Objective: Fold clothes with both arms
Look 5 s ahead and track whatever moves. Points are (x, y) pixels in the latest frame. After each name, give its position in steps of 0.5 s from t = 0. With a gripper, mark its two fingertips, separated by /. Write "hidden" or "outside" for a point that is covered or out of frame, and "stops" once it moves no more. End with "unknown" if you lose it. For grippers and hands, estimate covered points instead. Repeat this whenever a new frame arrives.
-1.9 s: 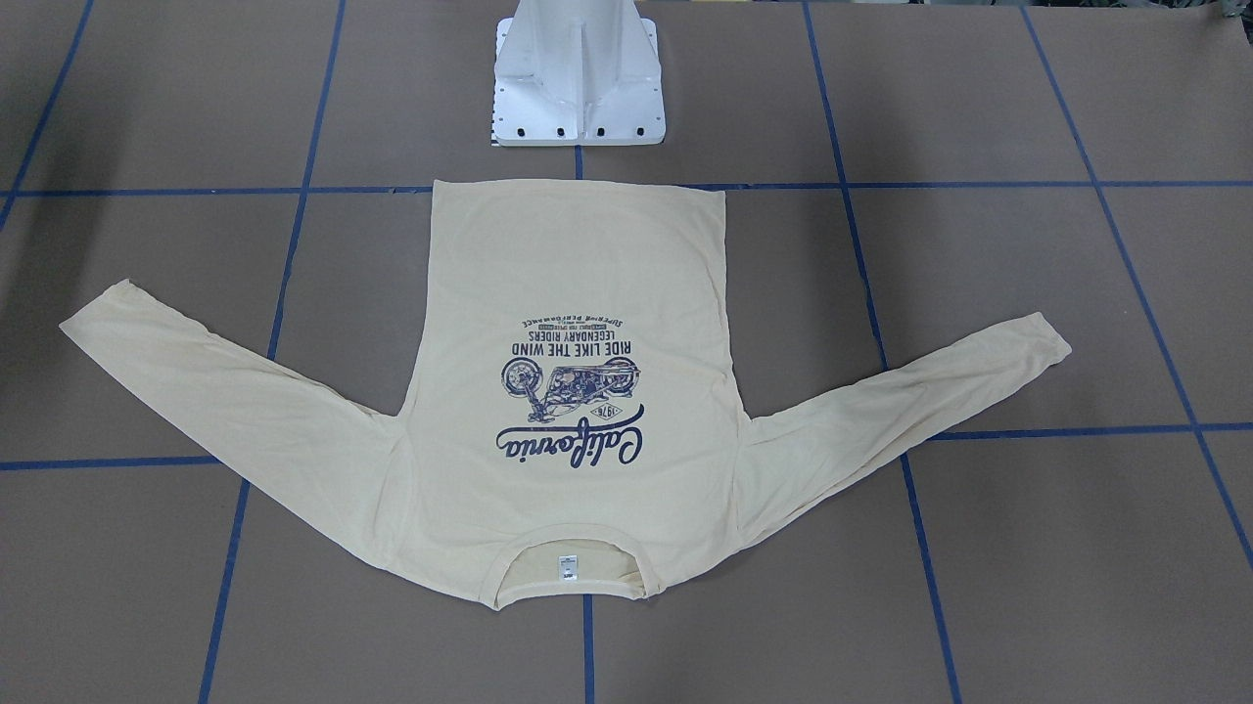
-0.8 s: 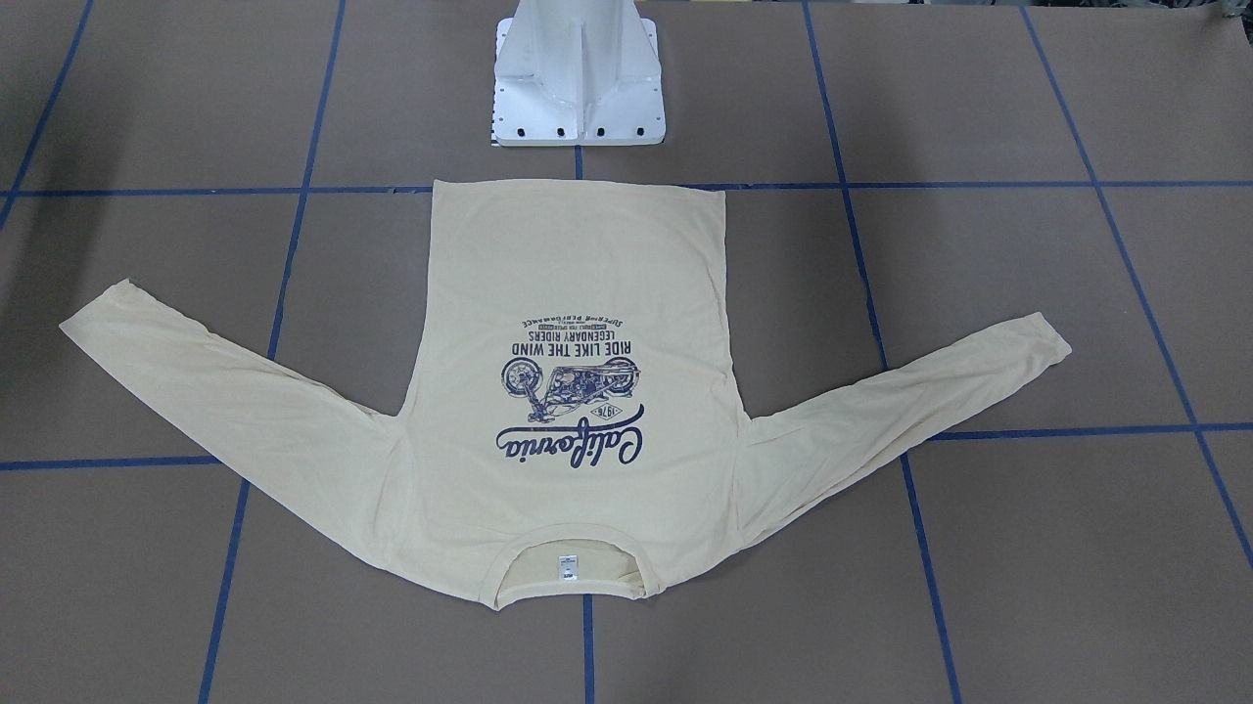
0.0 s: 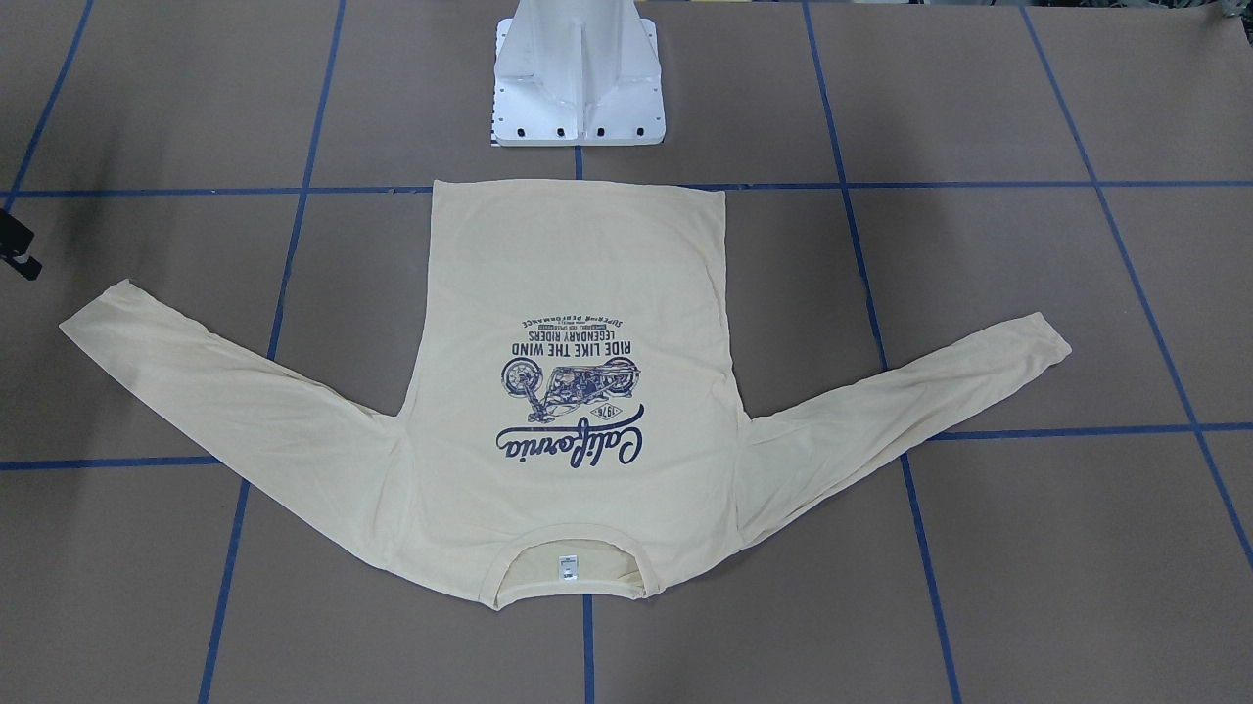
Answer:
robot's right gripper: (33, 275)/outside (93, 293)/(25, 297) (95, 325)/(54, 328) (80, 330)/(49, 331) (76, 329)/(45, 329) (76, 329)/(48, 329) (77, 329)/(53, 329) (73, 327)/(72, 327) (81, 319)/(81, 319) (166, 340)/(165, 339) (386, 343)/(385, 343)

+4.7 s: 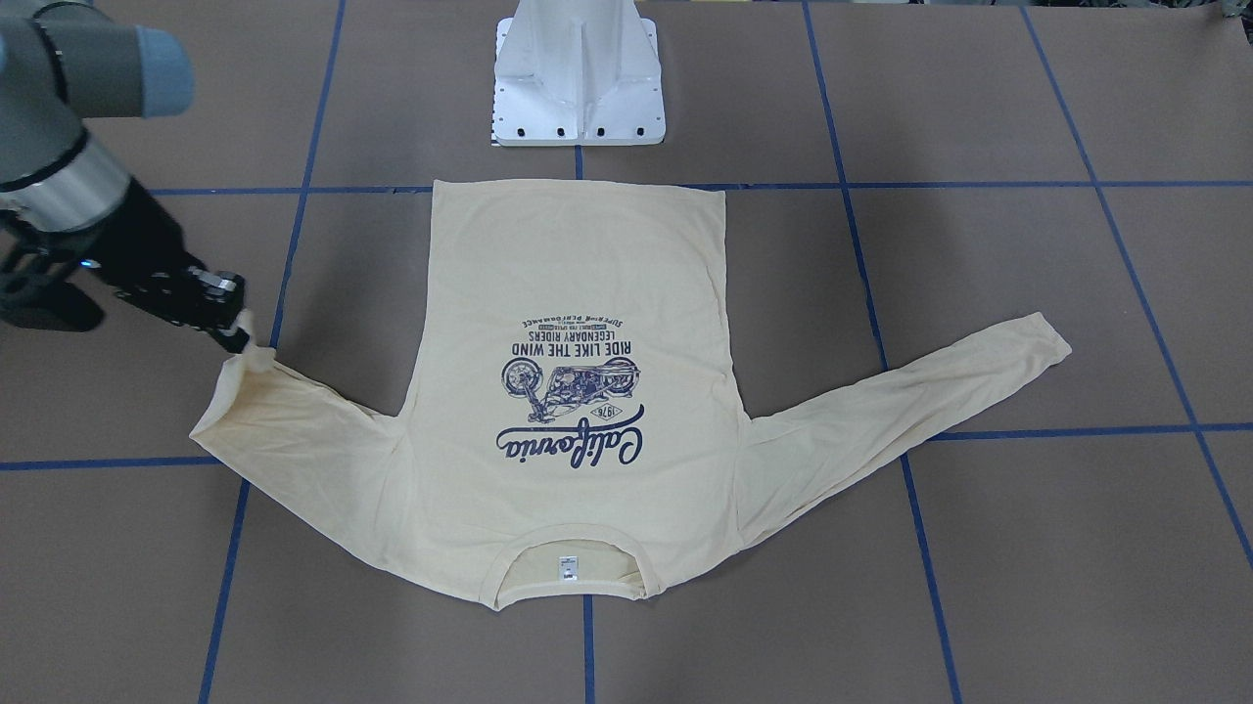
cream long-sleeve printed shirt: (582, 401) (594, 400) (607, 400) (619, 399) stops
robot's left gripper: outside outside outside outside outside outside outside/(1217, 230) (1234, 273)/(1151, 238) (1152, 302)/(1076, 281) (1107, 323)/(1040, 305) (1067, 319)/(1009, 301)
robot's right gripper: (263, 347)/(262, 347) (472, 343)/(472, 343) (673, 370)/(673, 369) (782, 397)/(781, 396) (853, 403)/(790, 390) (792, 408)/(696, 385) (548, 387)/(459, 374) (275, 347)/(182, 352) (29, 302)/outside outside outside

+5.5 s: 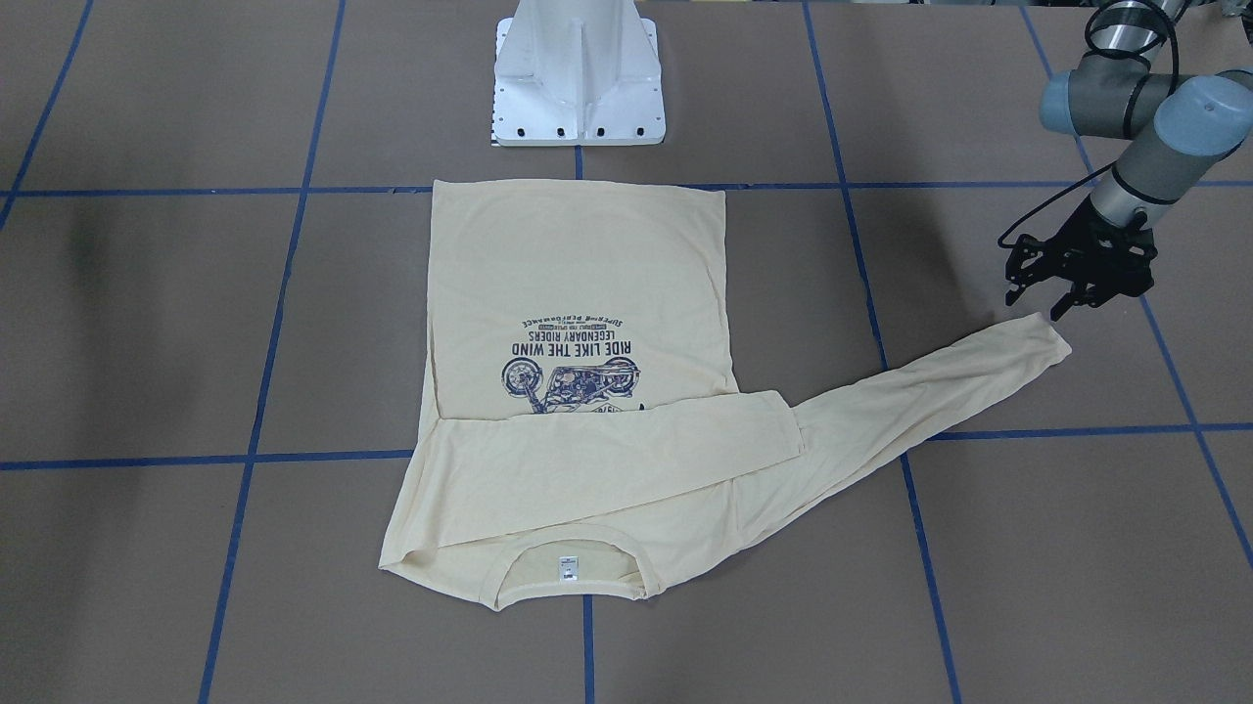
cream long-sleeve printed shirt: (619, 399) (619, 399) (619, 399) (619, 399) (619, 399) (619, 399) (618, 399) (617, 399) (610, 398) (600, 398) (590, 397)
robot's left gripper: (1051, 317)/(1009, 303) (1056, 320)/(1014, 307) (1053, 320)/(1015, 308) (1050, 320)/(1017, 309) (1047, 319)/(1020, 311) (1047, 319)/(1020, 311) (1036, 316)/(1026, 313) (1020, 310)/(1019, 310) (974, 310)/(974, 310) (866, 309)/(865, 309) (680, 311)/(679, 311)

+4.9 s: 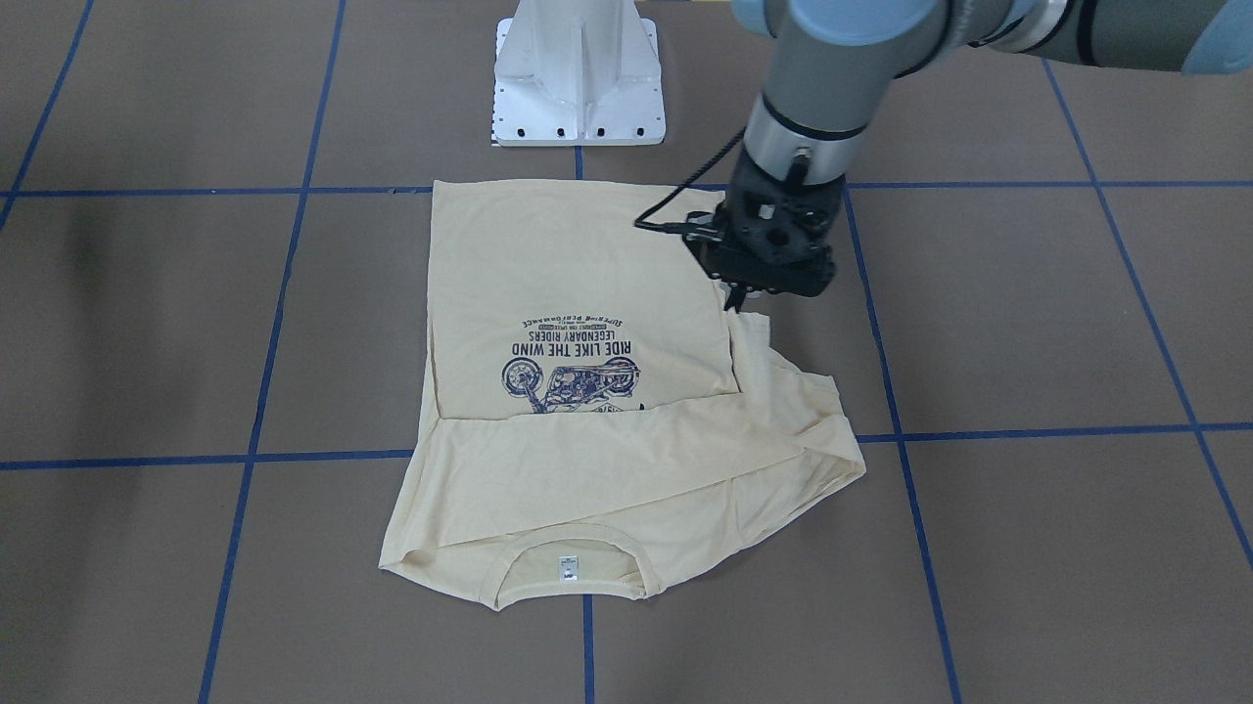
robot's left gripper: (741, 307)/(740, 307) (527, 318)/(526, 318) (437, 335)/(436, 335) (424, 331)/(372, 324) (518, 304)/(442, 284) (676, 261)/(608, 238) (769, 234)/(705, 218) (752, 209)/(696, 199) (732, 207)/(706, 203) stops
robot's right gripper: outside outside outside outside (94, 284)/(17, 291) (292, 239)/(226, 241) (402, 199)/(340, 195) (449, 180)/(387, 173) stops

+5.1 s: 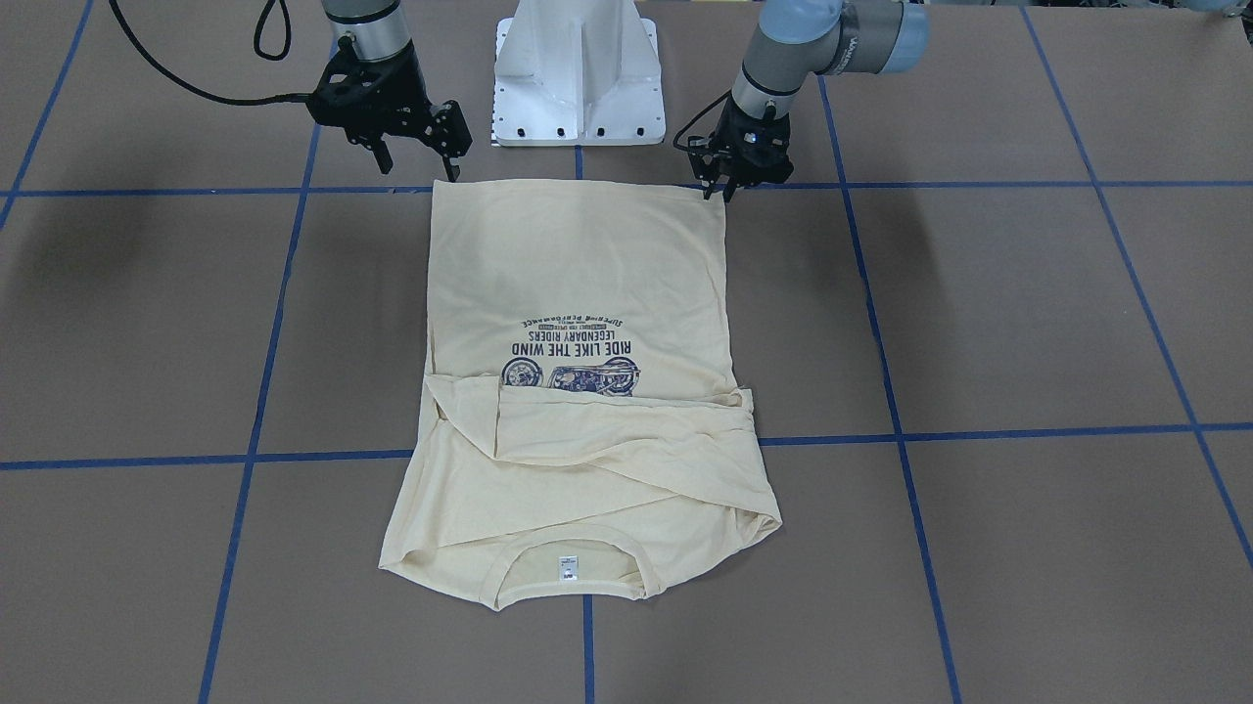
cream long-sleeve printed shirt: (580, 397) (580, 397) (580, 397) (580, 397) (580, 397) (580, 397) (580, 397) (580, 397) (586, 375) (592, 353) (598, 339)
robot's left gripper: (725, 201)/(707, 198) (725, 201)/(709, 198) (718, 198)/(713, 198) (712, 196)/(711, 196) (709, 193)/(708, 193) (707, 192)/(707, 192) (704, 190)/(704, 190) (697, 174)/(696, 174) (701, 56)/(701, 56) (707, 64)/(706, 63) (738, 196)/(737, 196)
robot's right gripper: (453, 180)/(391, 173) (452, 182)/(391, 174) (452, 185)/(391, 177) (459, 185)/(403, 177) (446, 182)/(428, 178) (442, 186)/(425, 182) (439, 184)/(436, 184) (444, 174)/(444, 174) (417, 86)/(417, 86) (421, 79)/(421, 79) (462, 204)/(462, 204)

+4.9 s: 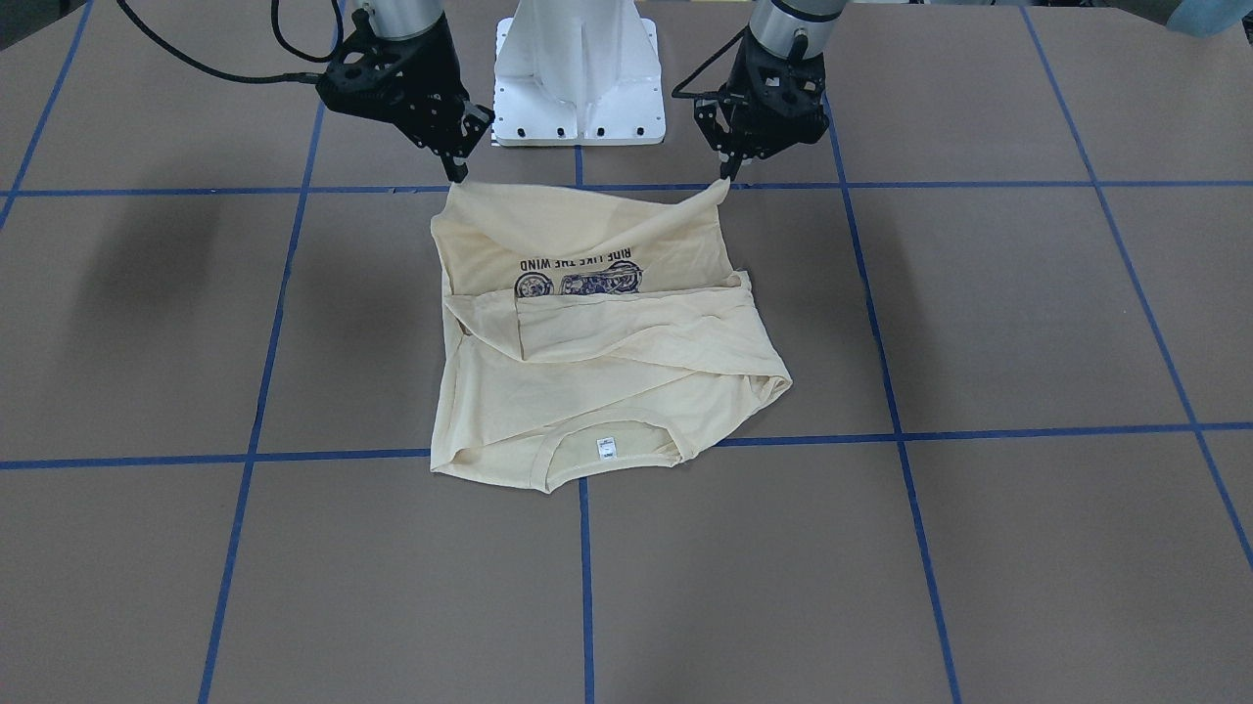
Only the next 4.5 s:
cream long-sleeve printed shirt: (597, 336) (598, 346) (600, 356) stops
robot's left gripper: (725, 172)/(724, 172) (760, 226)/(759, 226) (766, 281)/(765, 281) (773, 376)/(772, 376) (784, 401)/(774, 400) (820, 334)/(765, 319) (779, 269)/(721, 251) (745, 253)/(705, 241) (729, 250)/(711, 244) (725, 248)/(706, 242)
robot's right gripper: (459, 175)/(459, 175) (453, 253)/(453, 253) (458, 350)/(458, 350) (442, 419)/(442, 419) (451, 432)/(426, 423) (440, 430)/(376, 408) stops

